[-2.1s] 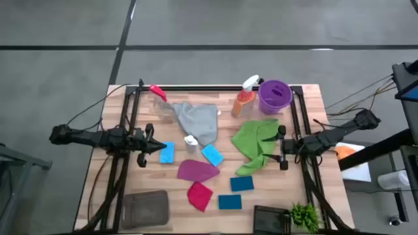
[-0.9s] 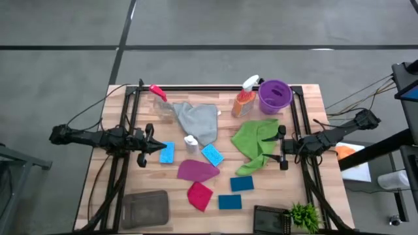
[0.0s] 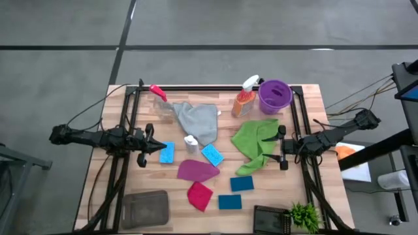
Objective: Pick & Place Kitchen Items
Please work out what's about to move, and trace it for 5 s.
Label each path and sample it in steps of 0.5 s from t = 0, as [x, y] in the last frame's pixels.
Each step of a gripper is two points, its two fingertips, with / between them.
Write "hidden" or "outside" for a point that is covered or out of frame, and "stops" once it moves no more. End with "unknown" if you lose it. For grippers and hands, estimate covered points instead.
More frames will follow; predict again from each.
robot's left gripper: [167, 147]/[167, 147] [167, 147]/[167, 147] [167, 147]/[167, 147] [167, 146]/[167, 146] [167, 144]/[167, 144] [167, 142]/[167, 142] [165, 140]/[165, 140] [165, 137]/[165, 138] [164, 124]/[166, 138] [166, 109]/[169, 124] [148, 79]/[156, 93]

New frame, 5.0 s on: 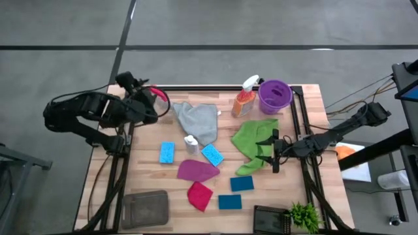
clear spray bottle with pink trigger: [163, 106] [163, 106] [163, 106] [163, 106] [163, 106] [163, 105] [161, 104] [159, 101] [169, 111] [174, 112] [176, 111]
small white bottle with dark label: [191, 144] [191, 144] [191, 144] [191, 144] [191, 144] [191, 144] [191, 144] [191, 144] [191, 144] [190, 160] [189, 180]
robot's left gripper: [148, 79]/[156, 93] [161, 99]/[163, 113] [152, 84]/[153, 98] [156, 83]/[156, 96] [159, 86]/[158, 99] [157, 86]/[158, 99] [155, 92]/[155, 97] [148, 91]/[150, 96] [157, 99]/[159, 103] [154, 106]/[156, 110] [151, 97]/[153, 101]

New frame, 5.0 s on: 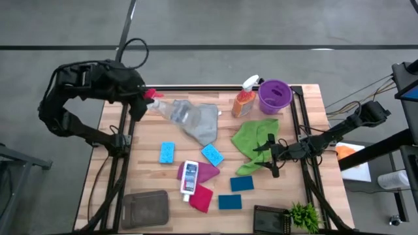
clear spray bottle with pink trigger: [176, 111] [167, 160] [154, 191] [149, 198] [149, 196] stops
gray plastic bin: [146, 210] [146, 210] [146, 210] [146, 209] [149, 208] [150, 206] [151, 203] stops
robot's left gripper: [151, 97]/[153, 101] [151, 140]/[150, 146] [140, 171]/[138, 178] [139, 177]/[137, 183] [139, 178]/[137, 184] [143, 173]/[141, 179] [144, 172]/[143, 178] [144, 170]/[141, 187] stops

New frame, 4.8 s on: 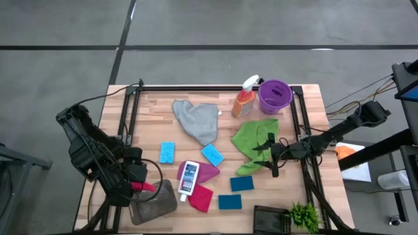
robot's left gripper: [145, 172]/[141, 189] [146, 173]/[141, 190] [176, 171]/[171, 191] [207, 157]/[203, 176] [209, 104]/[210, 121] [195, 96]/[197, 113] [185, 90]/[189, 105] [185, 91]/[189, 107] stops
robot's right gripper: [253, 162]/[252, 150] [253, 162]/[252, 150] [253, 162]/[252, 150] [253, 161]/[252, 149] [250, 153]/[251, 140] [242, 136]/[242, 123] [240, 108]/[240, 95] [239, 93]/[238, 81] [250, 85]/[250, 73] [248, 88]/[247, 77] [250, 90]/[250, 85]

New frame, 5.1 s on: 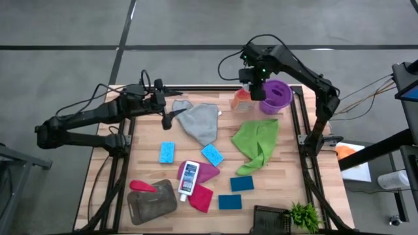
orange spray bottle with white trigger: [244, 97] [231, 105] [217, 112] [214, 110] [212, 110] [211, 108] [210, 107] [210, 106] [202, 101] [172, 103] [169, 131]
robot's left gripper: [183, 94]/[186, 109] [170, 97]/[172, 113] [179, 100]/[181, 115] [207, 95]/[210, 109] [221, 92]/[224, 105] [223, 91]/[225, 100] [223, 93]/[224, 98] [221, 92]/[223, 98] [205, 89]/[207, 95] [169, 89]/[170, 95] [150, 119]/[147, 127]
robot's right gripper: [250, 90]/[249, 86] [241, 97]/[240, 93] [232, 102]/[230, 98] [228, 101]/[227, 97] [227, 101]/[226, 97] [225, 101]/[223, 96] [221, 102]/[217, 92] [218, 101]/[211, 87] [215, 86]/[209, 69] [236, 73]/[236, 55] [240, 82]/[241, 66]

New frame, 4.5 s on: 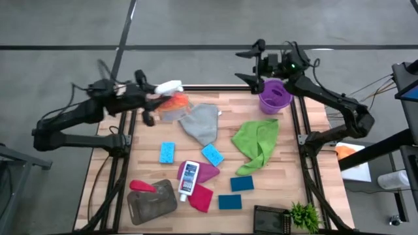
clear spray bottle with pink trigger: [149, 193] [149, 193] [149, 193] [149, 193] [149, 192] [149, 190] [149, 186] [150, 178] [153, 176] stops
orange spray bottle with white trigger: [172, 103] [169, 131] [167, 159] [164, 187] [162, 200] [161, 204] [161, 206] [162, 202] [161, 201] stops
gray plastic bin: [152, 202] [152, 202] [152, 202] [152, 202] [152, 202] [152, 202] [152, 200] [152, 194] [153, 191] stops
robot's left gripper: [169, 89]/[170, 95] [150, 119]/[147, 127] [136, 153]/[129, 161] [152, 180]/[144, 187] [154, 210]/[146, 218] [160, 215]/[154, 223] [168, 209]/[165, 217] [171, 204]/[170, 212] [170, 198]/[167, 211] [168, 191]/[164, 209] [167, 191]/[163, 209]
robot's right gripper: [236, 73]/[236, 55] [240, 82]/[241, 66] [236, 84]/[236, 68] [232, 85]/[232, 71] [231, 85]/[231, 72] [231, 86]/[231, 74] [231, 87]/[231, 74] [231, 88]/[231, 76] [231, 88]/[231, 76] [231, 89]/[231, 76] [229, 90]/[229, 79]

